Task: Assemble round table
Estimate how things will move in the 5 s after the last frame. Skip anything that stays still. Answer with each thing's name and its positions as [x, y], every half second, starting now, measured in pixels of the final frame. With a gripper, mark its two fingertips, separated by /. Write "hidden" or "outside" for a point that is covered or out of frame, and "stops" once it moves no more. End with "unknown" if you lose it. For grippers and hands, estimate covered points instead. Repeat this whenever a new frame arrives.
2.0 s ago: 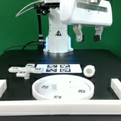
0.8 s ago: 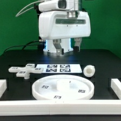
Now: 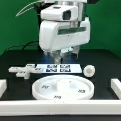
white round tabletop: [63, 88] [63, 88] [63, 88] [63, 88] [63, 88] [64, 88] [68, 89] [74, 90] [81, 91] [84, 91] [84, 91]
gripper: [60, 64]/[73, 59] [58, 69]/[70, 64] [58, 80]/[70, 74] [55, 89]/[67, 82] [57, 91]/[68, 84] [59, 89]/[66, 85] [65, 90]/[72, 86] [77, 92]/[84, 87] [80, 92]/[86, 87] [76, 86]/[87, 80] [78, 72]/[90, 68]

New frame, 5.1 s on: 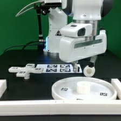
white cylindrical table leg: [89, 71] [89, 71] [89, 71] [89, 71] [89, 71] [89, 71] [89, 71] [89, 71] [89, 71] [88, 71] [89, 67]
gripper: [78, 72]/[90, 68] [74, 72]/[90, 69] [75, 71]/[93, 70] [79, 71]/[97, 72] [79, 70]/[96, 71] [80, 69]/[97, 70] [78, 69]/[95, 70] [81, 70]/[98, 71] [80, 71]/[97, 73] [83, 72]/[94, 73] [83, 66]/[94, 66]

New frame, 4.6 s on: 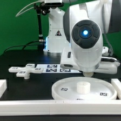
white cylindrical table leg: [88, 71] [89, 66] [90, 60] [91, 52] [90, 55] [89, 59] [87, 62] [86, 64] [84, 67] [84, 69] [85, 71]
gripper: [83, 72]/[94, 73] [83, 63]/[94, 63] [84, 63]/[96, 63] [86, 53]/[99, 52] [86, 55]/[99, 53] [88, 53]/[101, 52] [77, 57]/[91, 55] [80, 59]/[93, 58] [77, 61]/[91, 60] [78, 62]/[92, 62] [78, 65]/[91, 64]

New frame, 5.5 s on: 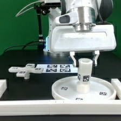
white cylindrical table leg: [85, 73] [84, 73] [83, 73] [83, 73] [83, 73] [83, 73] [83, 73] [84, 73] [83, 73] [83, 73] [82, 73]
gripper: [78, 67]/[91, 66] [75, 67]/[95, 66] [74, 64]/[95, 63] [72, 60]/[94, 59] [70, 63]/[91, 61] [73, 66]/[93, 63] [76, 68]/[92, 65] [78, 67]/[91, 65] [76, 67]/[90, 66] [76, 66]/[89, 67] [77, 66]/[86, 68]

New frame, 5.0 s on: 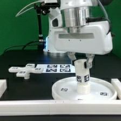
gripper: [77, 66]/[86, 68] [81, 65]/[84, 68] [85, 65]/[82, 69] [85, 64]/[85, 70] [81, 65]/[89, 69] [80, 65]/[97, 66] [78, 66]/[99, 65] [76, 68]/[98, 65] [76, 69]/[94, 65] [81, 70]/[92, 66] [84, 72]/[86, 67]

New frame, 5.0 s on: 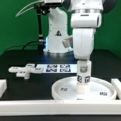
gripper: [84, 72]/[86, 67] [85, 72]/[81, 67] [89, 72]/[80, 67] [86, 71]/[80, 68] [86, 71]/[81, 68] [81, 71]/[85, 68] [80, 70]/[87, 68] [80, 69]/[92, 68] [78, 70]/[92, 70] [79, 69]/[91, 70] [81, 69]/[88, 72]

